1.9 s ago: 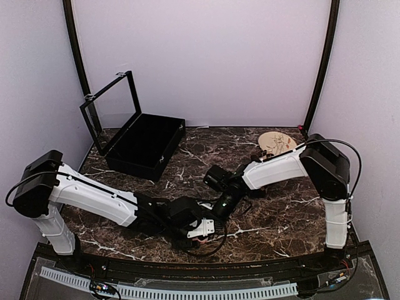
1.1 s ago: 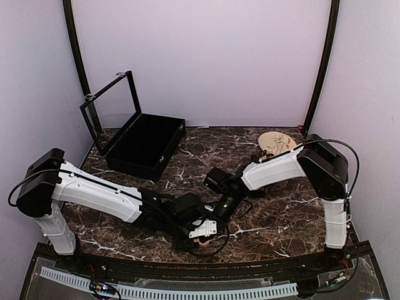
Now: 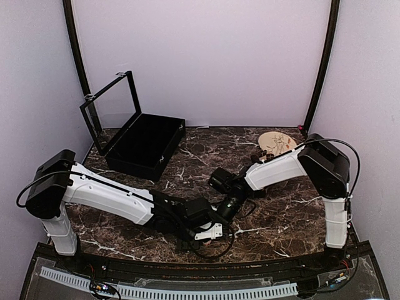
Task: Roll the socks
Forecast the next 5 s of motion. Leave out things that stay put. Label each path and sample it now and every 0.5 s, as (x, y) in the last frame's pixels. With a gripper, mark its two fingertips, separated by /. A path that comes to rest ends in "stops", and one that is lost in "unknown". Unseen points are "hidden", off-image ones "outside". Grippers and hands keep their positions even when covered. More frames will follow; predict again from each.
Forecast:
pink sock: (201, 237) (201, 237) (199, 234) (195, 231) (187, 222) (171, 183) (155, 144) (151, 141) (153, 144) (152, 147) (152, 148)
robot's left gripper: (197, 239)/(197, 247) (198, 240)/(198, 247) (197, 236)/(199, 243) (196, 227)/(198, 232) (189, 221)/(192, 226) (174, 178)/(178, 182) (152, 140)/(157, 141) (151, 138)/(156, 139) (151, 142)/(156, 143) (150, 146)/(154, 146) (150, 148)/(155, 148)
robot's right gripper: (204, 242)/(206, 241) (208, 242)/(210, 241) (218, 239)/(221, 238) (218, 235)/(222, 233) (218, 234)/(222, 233) (216, 230)/(219, 229) (208, 220)/(211, 219) (204, 217)/(208, 216) (196, 202)/(200, 200) (191, 193)/(195, 192) (188, 185)/(191, 184)

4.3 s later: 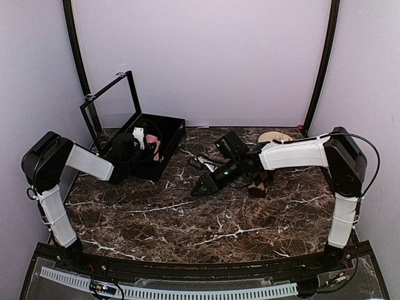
pink sock: (152, 146) (152, 148) (152, 149) (152, 150) (152, 150) (153, 150) (155, 151) (156, 153) (160, 159) (162, 164) (163, 165)
black box with glass lid: (137, 137) (137, 137) (137, 137) (137, 137) (137, 137) (137, 137) (137, 138) (138, 139) (141, 144) (144, 149) (144, 149)
robot's left gripper: (150, 144)/(155, 145) (150, 148)/(155, 149) (150, 149)/(155, 150) (150, 151)/(155, 152) (153, 151)/(157, 151) (153, 151)/(157, 151) (156, 153)/(161, 153) (156, 159)/(161, 158) (162, 167)/(166, 166) stops
robot's right gripper: (192, 194)/(196, 193) (188, 187)/(192, 186) (186, 178)/(189, 177) (174, 146)/(178, 145) (168, 140)/(171, 140) (163, 142)/(167, 142) (164, 142)/(168, 143) (165, 141)/(169, 142) (165, 143)/(169, 143) (161, 152)/(166, 151) (160, 153)/(167, 150)

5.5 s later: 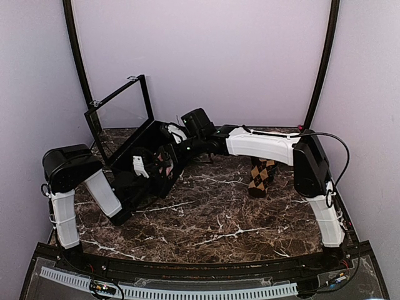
pink sock: (163, 166) (162, 166) (162, 168) (161, 171) (161, 172) (161, 172) (155, 172) (149, 174) (145, 178) (142, 179) (134, 176)
robot's left gripper: (162, 168)/(167, 169) (160, 168)/(165, 169) (158, 171)/(163, 172) (157, 172)/(162, 172) (157, 172)/(162, 172) (157, 172)/(163, 173) (156, 173)/(161, 174) (144, 176)/(149, 176) (145, 176)/(151, 177) (143, 174)/(148, 176) (131, 165)/(136, 168)
robot's right gripper: (154, 161)/(171, 155) (150, 157)/(170, 154) (147, 161)/(167, 160) (148, 166)/(166, 165) (149, 166)/(163, 165) (152, 164)/(168, 162) (170, 148)/(186, 148) (175, 145)/(190, 145) (176, 140)/(191, 140) stops

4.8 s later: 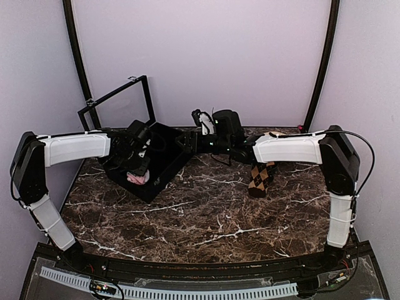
pink sock: (138, 177) (129, 176) (136, 180) (139, 181) (142, 182) (145, 182) (146, 182) (146, 182) (146, 182) (146, 181) (147, 179)
robot's left gripper: (137, 168)/(142, 170) (130, 166)/(135, 169) (142, 174)/(147, 178) (146, 177)/(150, 180) (146, 181)/(152, 183) (149, 184)/(154, 185) (151, 186)/(155, 186) (148, 182)/(157, 182) (145, 182)/(155, 182) (140, 182)/(152, 182) (141, 165)/(151, 166)
robot's right gripper: (176, 141)/(191, 141) (177, 140)/(191, 140) (180, 143)/(195, 143) (181, 143)/(196, 143) (183, 138)/(197, 139) (183, 138)/(197, 139) (183, 138)/(198, 138) (183, 133)/(198, 133) stops

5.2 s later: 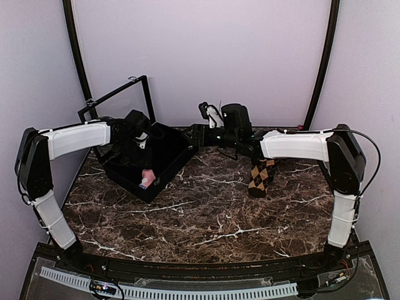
robot's left gripper: (142, 166)/(152, 167) (144, 171)/(152, 172) (144, 174)/(151, 175) (144, 177)/(150, 178) (145, 180)/(151, 180) (144, 180)/(151, 180) (140, 170)/(149, 171) (153, 159)/(163, 160) (154, 180)/(164, 184) (151, 178)/(161, 182) (156, 153)/(169, 157)
robot's right gripper: (182, 133)/(197, 134) (182, 133)/(197, 133) (182, 133)/(197, 133) (182, 132)/(197, 133) (182, 132)/(196, 132) (182, 133)/(197, 133) (182, 134)/(196, 134) (185, 138)/(201, 136) (197, 143)/(215, 141) (197, 148)/(220, 143) (217, 131)/(238, 128)

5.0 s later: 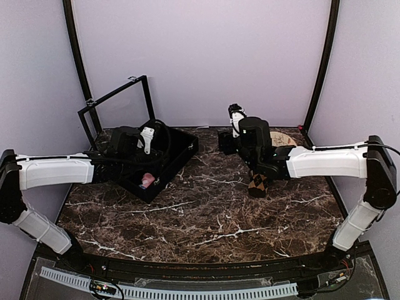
pink sock: (147, 181) (147, 181) hidden hidden hidden hidden hidden hidden hidden (131, 179) hidden
brown argyle sock: (262, 174) (262, 174) (262, 174) (262, 174) (262, 174) (262, 174) (262, 174) (251, 174) (228, 176) (207, 180) (196, 184)
robot's left gripper: (156, 153)/(169, 157) (158, 156)/(175, 163) (172, 165)/(189, 176) (168, 177)/(184, 186) (151, 182)/(167, 188) (151, 180)/(167, 185) (158, 176)/(174, 181) (159, 170)/(174, 176) (153, 158)/(170, 162) (125, 156)/(143, 157) (148, 174)/(165, 179)
robot's right gripper: (218, 132)/(238, 129) (236, 151)/(257, 152) (243, 179)/(260, 181) (243, 181)/(259, 183) (242, 186)/(258, 187) (245, 188)/(260, 189) (252, 192)/(253, 192) (239, 176)/(239, 176) (216, 154)/(217, 154) (176, 165)/(176, 165) (226, 170)/(227, 170)

